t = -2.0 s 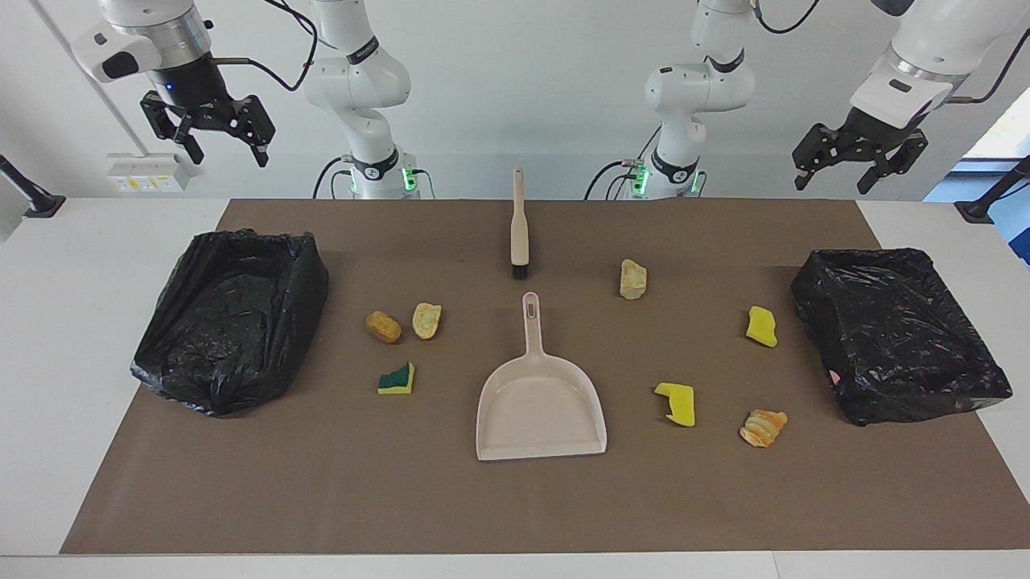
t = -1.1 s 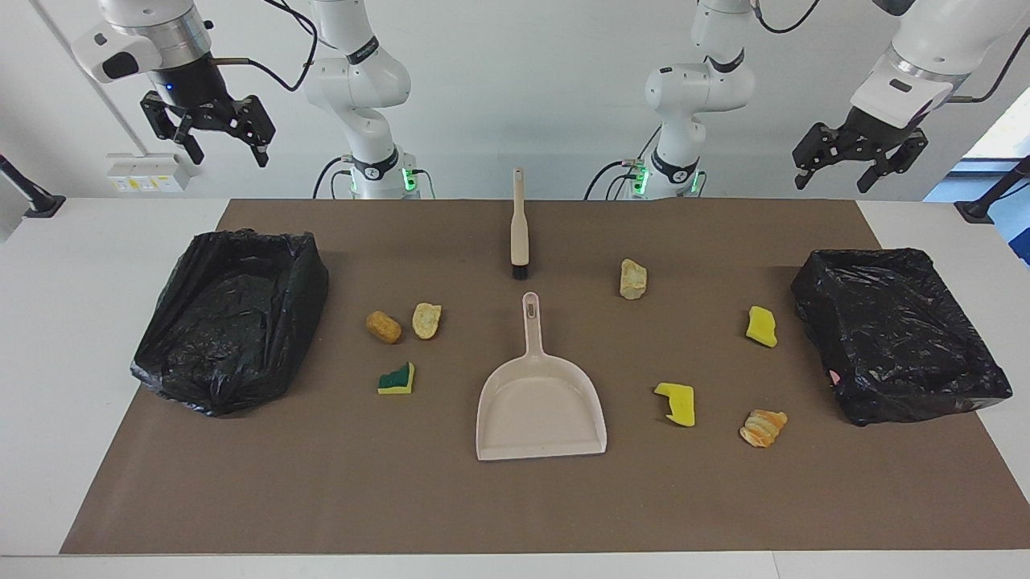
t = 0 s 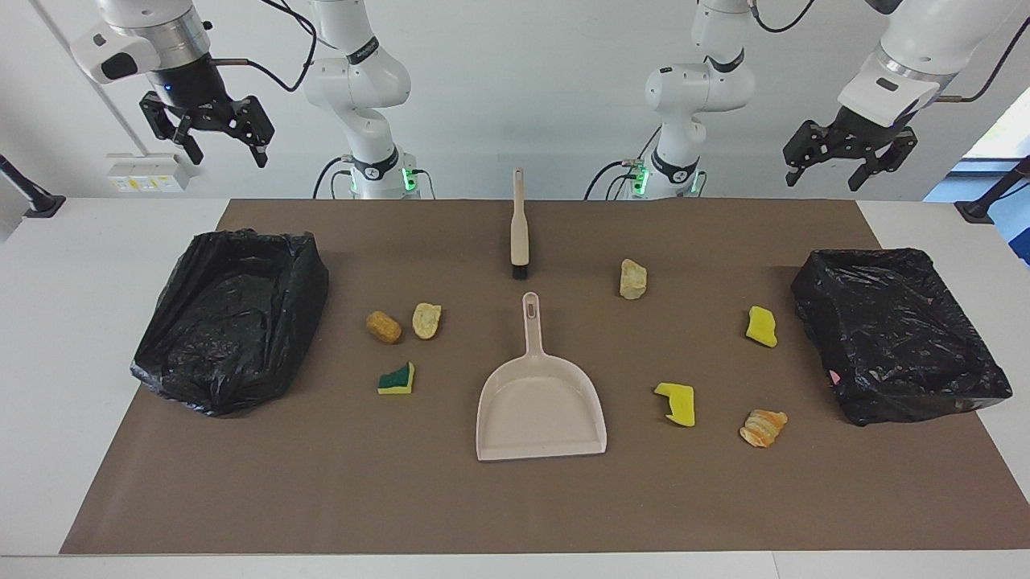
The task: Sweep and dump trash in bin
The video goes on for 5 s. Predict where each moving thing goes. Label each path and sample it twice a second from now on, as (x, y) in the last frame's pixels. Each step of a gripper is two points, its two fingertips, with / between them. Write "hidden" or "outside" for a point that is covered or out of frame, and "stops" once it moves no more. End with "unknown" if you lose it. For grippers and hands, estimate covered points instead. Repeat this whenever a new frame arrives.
beige dustpan: (541, 397) (541, 397) (541, 397) (541, 397) (541, 397) (541, 397) (541, 397) (541, 397) (525, 399) (520, 391) (521, 351)
beige hand brush with black bristles: (520, 227) (520, 227) (520, 227) (520, 227) (520, 227) (520, 227) hidden hidden (552, 233) (616, 261) (612, 251)
robot's left gripper: (794, 182)/(852, 186) (784, 180)/(842, 185) (740, 178)/(796, 183) (623, 180)/(673, 185) (532, 182)/(574, 185) (503, 181)/(540, 184) (501, 196)/(536, 198) (512, 199)/(527, 200) (541, 198)/(552, 197) (607, 223)/(618, 221) (602, 212)/(613, 211)
robot's right gripper: (201, 161)/(260, 164) (207, 160)/(268, 162) (249, 213)/(307, 212) (304, 261)/(360, 262) (369, 283)/(420, 285) (438, 300)/(485, 302) (502, 316)/(547, 320) (515, 328)/(558, 332) (525, 333)/(541, 333) (501, 324)/(517, 322) (460, 298)/(473, 288)

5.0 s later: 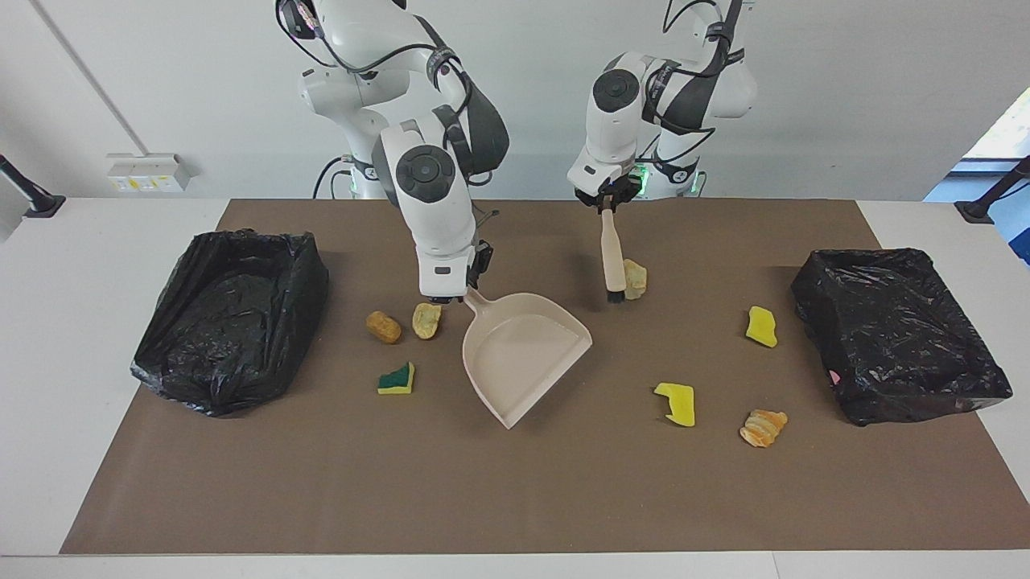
beige dustpan: (521, 349) (512, 322) (533, 310) (541, 316) (546, 318) (542, 315) (536, 309) stops
beige hand brush with black bristles: (612, 251) (634, 264) (703, 289) (779, 289) (797, 286) (724, 286) (631, 278) (611, 275) (638, 291) (774, 349) (818, 389)
beige bread chunk: (633, 280) (650, 281) (721, 309) (724, 312) (726, 314) (685, 306) (602, 288) (577, 283) stops
small yellow sponge piece: (761, 326) (761, 326) (761, 326) (761, 326) (761, 326) (709, 325) (612, 312) (583, 307) stops
robot's left gripper: (601, 212)/(612, 211) (620, 227)/(631, 225) (686, 254)/(697, 253) (746, 257)/(758, 256) (779, 253)/(790, 252) (709, 251)/(720, 250) (617, 240)/(627, 239) (568, 226)/(579, 227) (621, 251)/(632, 251) (758, 302)/(772, 303) (817, 342)/(831, 345)
robot's right gripper: (459, 298)/(472, 288) (447, 294)/(454, 280) (472, 290)/(477, 277) (485, 293)/(492, 281) (486, 292)/(493, 280) (483, 290)/(490, 278) (476, 285)/(482, 273) stops

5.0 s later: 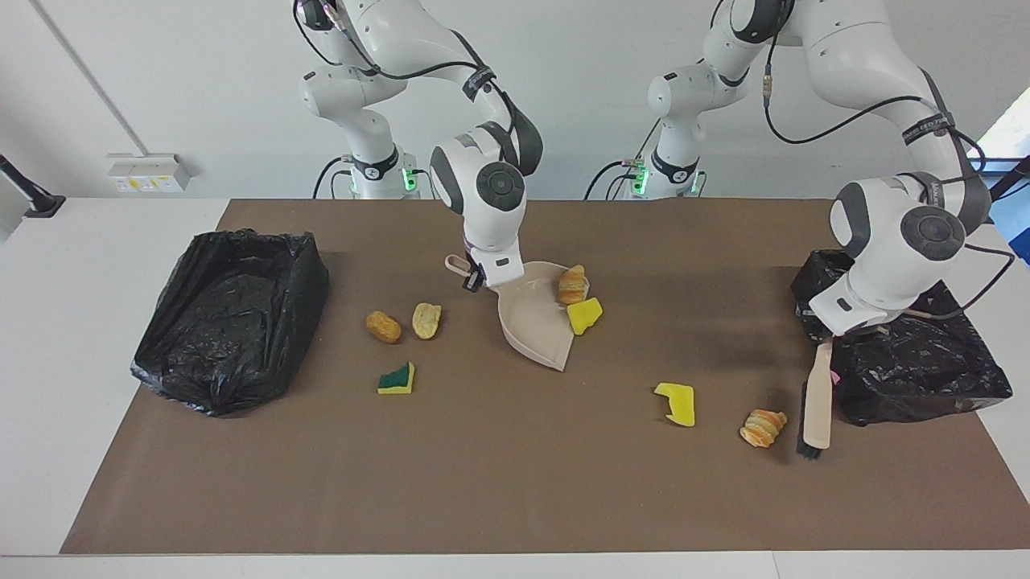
beige dustpan: (536, 309) (536, 309) (536, 309) (535, 309) (533, 310) (530, 313) (473, 310) (368, 301) (236, 285) (165, 269) (149, 264)
beige hand brush with black bristles: (819, 391) (773, 407) (660, 372) (594, 323) (584, 294) (611, 279) (585, 243) (549, 215) (542, 214) stops
beige bread chunk: (571, 285) (571, 285) (571, 284) (565, 285) (554, 289) (551, 291) (499, 286) (402, 277) (274, 265) (205, 250) (216, 253)
small yellow sponge piece: (584, 315) (584, 315) (581, 314) (553, 307) (520, 300) (516, 303) (456, 299) (351, 287) (218, 271) (152, 258) (171, 261)
L-shaped yellow sponge piece: (678, 402) (678, 402) (624, 360) (568, 322) (543, 313) (541, 316) (483, 314) (375, 306) (243, 291) (182, 280) (199, 282)
striped croissant piece: (763, 428) (740, 429) (628, 389) (559, 350) (529, 339) (524, 343) (463, 344) (345, 338) (207, 320) (147, 306) (170, 310)
robot's left gripper: (817, 343)/(832, 347) (779, 361)/(792, 367) (675, 332)/(686, 339) (600, 282)/(611, 287) (598, 250)/(609, 255) (609, 238)/(620, 239) (576, 211)/(587, 210) (530, 182)/(540, 181) (526, 182)/(535, 182) (521, 184)/(542, 182) (532, 203)/(569, 201)
robot's right gripper: (476, 285)/(483, 273) (477, 284)/(483, 272) (477, 284)/(483, 272) (476, 284)/(483, 272) (476, 284)/(483, 272) (474, 284)/(480, 272) (408, 279)/(417, 265) (301, 258)/(314, 245) (148, 241)/(163, 228) (64, 219)/(79, 206) (58, 223)/(70, 209)

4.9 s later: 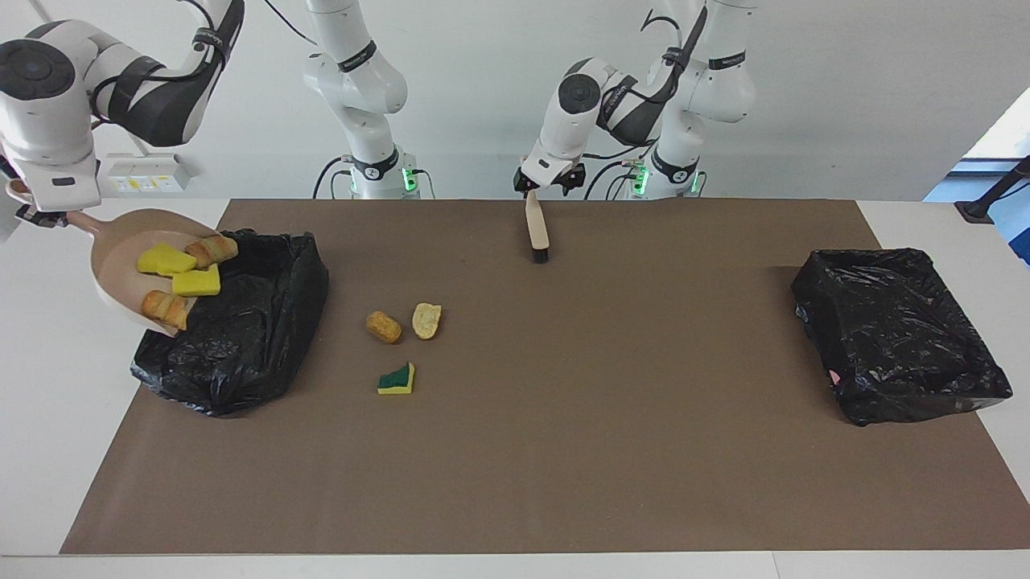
beige dustpan: (150, 264) (142, 262) (113, 224) (192, 225) (328, 262) (442, 311) (527, 354) (557, 370) (562, 380) stops
beige bread chunk: (211, 251) (259, 269) stops
small yellow sponge piece: (164, 261) (233, 265) stops
L-shaped yellow sponge piece: (196, 281) (224, 289) stops
striped croissant piece: (164, 309) (215, 320) stops
robot's left gripper: (526, 198)/(563, 195) (589, 229)/(633, 229) (670, 214)/(721, 215) (734, 197)/(791, 198) (775, 194)/(833, 196) (790, 190)/(848, 192) (792, 185)/(851, 187) (792, 185)/(851, 187) (789, 184)/(848, 187) (787, 183)/(846, 186) (766, 185)/(824, 187)
robot's right gripper: (59, 222)/(72, 208) (49, 222)/(61, 207) (14, 172)/(29, 158) (109, 149)/(129, 140) (298, 181)/(318, 178) (436, 239)/(453, 237) (519, 287)/(535, 286) (541, 301)/(557, 300) (545, 315)/(561, 314) (515, 294)/(558, 292) (497, 204)/(543, 200)

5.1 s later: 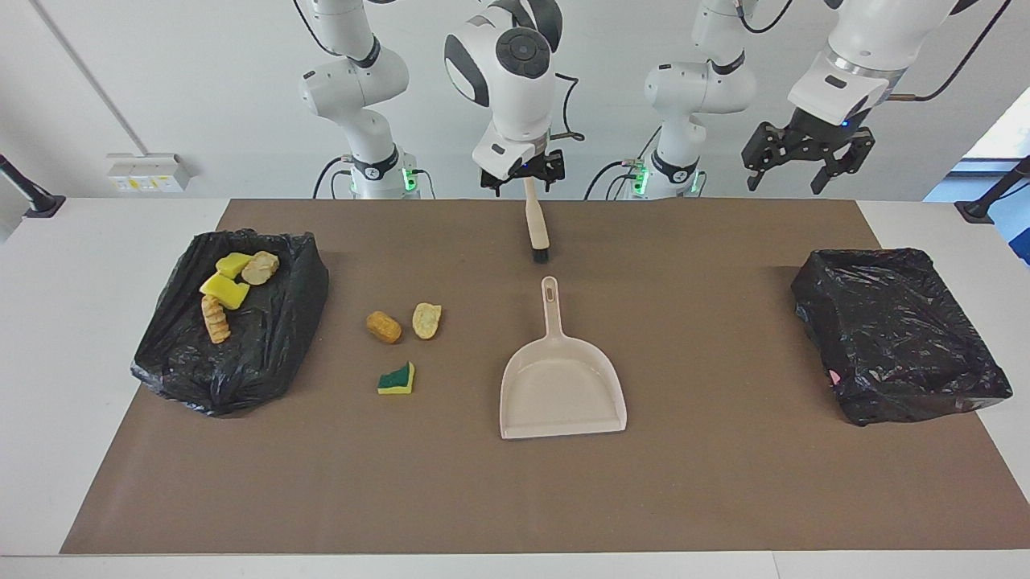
beige dustpan: (562, 380) (562, 380) (562, 380) (562, 380) (562, 380) (563, 384) (568, 370) (563, 335) (563, 313) (566, 305) (568, 299)
beige hand brush with black bristles: (534, 216) (534, 216) (534, 216) (534, 216) (534, 216) (536, 214) (497, 204) (413, 253) (377, 283) (398, 290) (441, 285)
brown oval nugget: (383, 326) (383, 326) (383, 326) (383, 326) (383, 326) (383, 326) (383, 326) (383, 326) (394, 325) (421, 322) (469, 312)
pale yellow food slice: (427, 320) (427, 320) (427, 320) (427, 320) (427, 320) (427, 320) (427, 320) (427, 320) (433, 319) (449, 317) (488, 308)
robot's left gripper: (755, 187)/(814, 189) (657, 259)/(713, 263) (545, 308)/(592, 310) (534, 317)/(578, 320) (545, 325)/(564, 326) (566, 325)/(581, 328) (608, 319)/(620, 328) (616, 311)/(620, 323) (614, 290)/(616, 302) (619, 283)/(621, 295) (619, 282)/(621, 294)
robot's right gripper: (499, 193)/(544, 189) (498, 161)/(537, 155) (507, 170)/(543, 164) (513, 180)/(548, 176) (525, 182)/(537, 180) (527, 182)/(536, 180) (492, 168)/(503, 168) (411, 210)/(423, 211) (350, 243)/(362, 243) (363, 255)/(374, 254) (429, 244)/(439, 241)

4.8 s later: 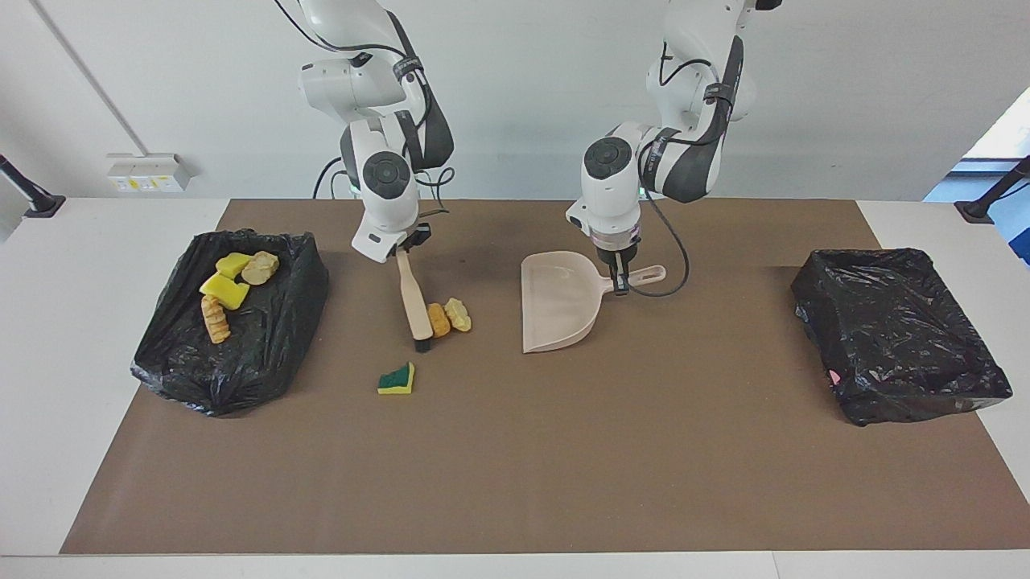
beige dustpan: (568, 299) (568, 299) (570, 299) (571, 299) (571, 299) (571, 299) (574, 299) (575, 299) (576, 300) (590, 306) (664, 310)
beige hand brush with black bristles: (410, 294) (489, 272) (528, 257) (467, 270) (394, 337) (375, 368) (462, 317) (513, 284) (509, 272) (479, 259) (490, 239)
brown oval nugget: (438, 320) (516, 299) (552, 293) (544, 296) (544, 296) (544, 296) (546, 296) (554, 293) (563, 290) (575, 296) (642, 301)
pale yellow food slice: (459, 315) (534, 296) (566, 288) (565, 291) (565, 291) (565, 291) (567, 291) (575, 288) (583, 285) (595, 291) (665, 296)
green and yellow sponge piece: (396, 380) (396, 380) (396, 380) (396, 380) (396, 380) (405, 376) (494, 336) (544, 312) (553, 310) (561, 321) (633, 326)
robot's left gripper: (619, 282)/(621, 294) (619, 282)/(621, 294) (620, 282)/(622, 294) (622, 283)/(623, 295) (622, 283)/(623, 295) (622, 283)/(623, 295) (626, 284)/(628, 296) (626, 284)/(628, 296) (627, 284)/(629, 296) (636, 288)/(638, 300) (707, 297)/(711, 310)
robot's right gripper: (395, 252)/(406, 250) (474, 232)/(484, 229) (519, 213)/(528, 210) (447, 230)/(459, 226) (338, 295)/(351, 293) (347, 317)/(359, 314) (448, 266)/(459, 262) (507, 232)/(517, 229) (493, 234)/(503, 230) (453, 208)/(464, 206) (485, 193)/(496, 192)

